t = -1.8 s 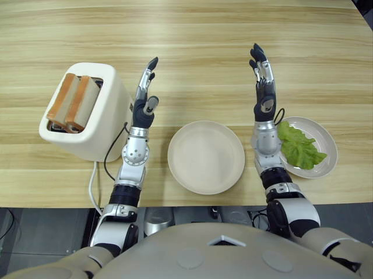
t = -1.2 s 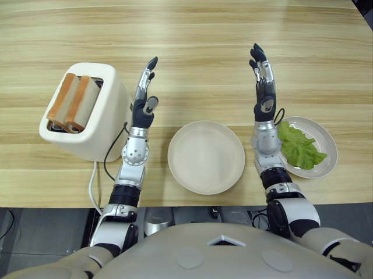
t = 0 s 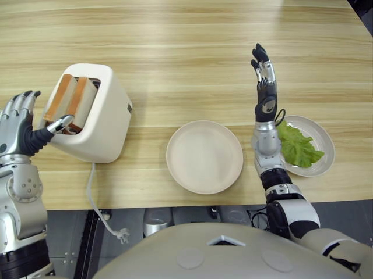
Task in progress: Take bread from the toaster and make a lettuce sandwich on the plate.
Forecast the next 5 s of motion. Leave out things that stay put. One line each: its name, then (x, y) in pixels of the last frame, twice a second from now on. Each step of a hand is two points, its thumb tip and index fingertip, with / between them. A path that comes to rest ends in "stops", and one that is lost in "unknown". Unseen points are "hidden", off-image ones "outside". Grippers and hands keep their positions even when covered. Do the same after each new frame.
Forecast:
bread slice: (66, 104) (65, 104) (66, 104) (65, 104) (63, 98) (64, 88) (45, 33) (198, 97) (204, 146) (208, 152) (209, 154)
bread slice: (83, 106) (81, 106) (83, 106) (83, 105) (83, 105) (86, 103) (87, 103) (91, 101) (87, 108) stops
green lettuce leaf: (298, 146) (298, 146) (298, 146) (298, 146) (298, 146) (299, 148) (300, 148) (304, 151) (300, 145) stops
glossy shallow dish: (302, 146) (302, 146) (302, 146) (302, 146) (302, 146) (304, 148) (304, 149) (308, 152) (304, 146) stops
left robot hand: (73, 117)/(40, 92) (66, 117)/(32, 94) (60, 112)/(24, 89) (66, 116)/(32, 92) (58, 106)/(42, 94) (56, 90)/(44, 79) (28, 19)/(16, 16) (191, 79)/(181, 63) (193, 129)/(185, 124) (196, 136)/(188, 133) (186, 126)/(172, 110)
right robot hand: (271, 103)/(258, 44) (272, 103)/(258, 44) (270, 104)/(257, 46) (270, 104)/(257, 46) (270, 104)/(257, 46) (268, 105)/(256, 46) (276, 101)/(268, 39) (331, 112)/(357, 65) (326, 130)/(350, 92) (312, 131)/(332, 95) (305, 141)/(322, 106)

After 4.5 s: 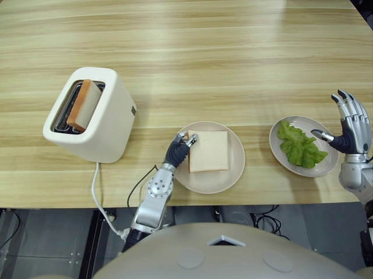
bread slice: (208, 152) (209, 154) (211, 156) (212, 158) stops
green lettuce leaf: (300, 145) (299, 145) (299, 144) (298, 144) (302, 140) (307, 137) (310, 135) (311, 136) (310, 137) (308, 137) (301, 126)
glossy shallow dish: (304, 146) (303, 146) (302, 145) (302, 145) (306, 143) (311, 141) stops
left robot hand: (196, 136)/(188, 133) (186, 126)/(172, 110) (176, 116)/(155, 87) (166, 106)/(139, 64) (168, 107)/(142, 67) (170, 109)/(145, 70) (171, 110)/(147, 71) (171, 109)/(146, 71) (173, 112)/(150, 75) stops
right robot hand: (312, 131)/(332, 95) (305, 141)/(322, 106) (299, 151)/(312, 116) (293, 160)/(301, 126) (297, 152)/(302, 129) (301, 144)/(303, 132) (306, 141)/(312, 131) (315, 146)/(334, 121) (321, 146)/(329, 131) (321, 144)/(323, 135) (316, 128)/(317, 119)

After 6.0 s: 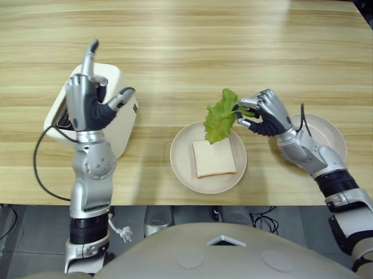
bread slice: (89, 103) (90, 103) (90, 103) (91, 103) (91, 102) (88, 91) (118, 101) (171, 130) (214, 153) (217, 152) (219, 152)
green lettuce leaf: (222, 117) (209, 145) (209, 154) (209, 157) (209, 157) (210, 157) (211, 157) (211, 158) (211, 158) (213, 156) (215, 156)
left robot hand: (133, 90)/(97, 40) (86, 77)/(27, 16) (66, 84)/(11, 40) (85, 102)/(43, 72) (93, 108)/(71, 92) (86, 89)/(71, 79) (114, 93)/(101, 83) (165, 117)/(156, 109) (206, 138)/(202, 131) (211, 138)/(206, 130) (213, 138)/(208, 131)
right robot hand: (237, 117)/(234, 108) (221, 138)/(218, 131) (223, 149)/(215, 131) (231, 144)/(216, 108) (237, 133)/(225, 94) (238, 132)/(227, 91) (251, 132)/(241, 86) (272, 132)/(262, 78) (286, 134)/(274, 74) (265, 161)/(242, 110) (248, 192)/(217, 153)

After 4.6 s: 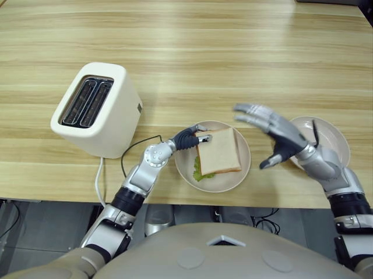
bread slice: (219, 155) (220, 155) (220, 154) (221, 155) (221, 155) (226, 158) (226, 155) (227, 140) (224, 110) (222, 96) (225, 95)
bread slice: (218, 151) (220, 152) (220, 149) (220, 149) (222, 146) (226, 149) (227, 147) (228, 134) (225, 105) (224, 90) (227, 89)
green lettuce leaf: (213, 156) (215, 156) (215, 153) (215, 152) (216, 153) (219, 155) (219, 153) (220, 138) (218, 108) (216, 93) (219, 92)
beige plate: (213, 156) (214, 156) (213, 154) (214, 155) (214, 155) (219, 158) (220, 155) (222, 140) (221, 110) (219, 96) (223, 94)
glossy shallow dish: (316, 146) (316, 146) (316, 146) (316, 147) (317, 147) (324, 154) (323, 154) (321, 153) (318, 149) (319, 150) (323, 153)
left robot hand: (212, 137)/(207, 130) (213, 138)/(209, 131) (216, 130)/(209, 125) (203, 99)/(191, 67) (199, 105)/(185, 62) (197, 192)/(203, 184) (179, 213)/(188, 206) (188, 174)/(194, 164) (191, 139)/(195, 130) (184, 124)/(187, 114) (172, 108)/(182, 73)
right robot hand: (261, 167)/(235, 118) (245, 198)/(213, 162) (239, 194)/(210, 160) (236, 193)/(209, 160) (238, 174)/(210, 141) (267, 163)/(259, 159) (258, 215)/(251, 209) (247, 190)/(240, 184) (233, 148)/(226, 144) (229, 125)/(223, 121) (303, 85)/(252, 56)

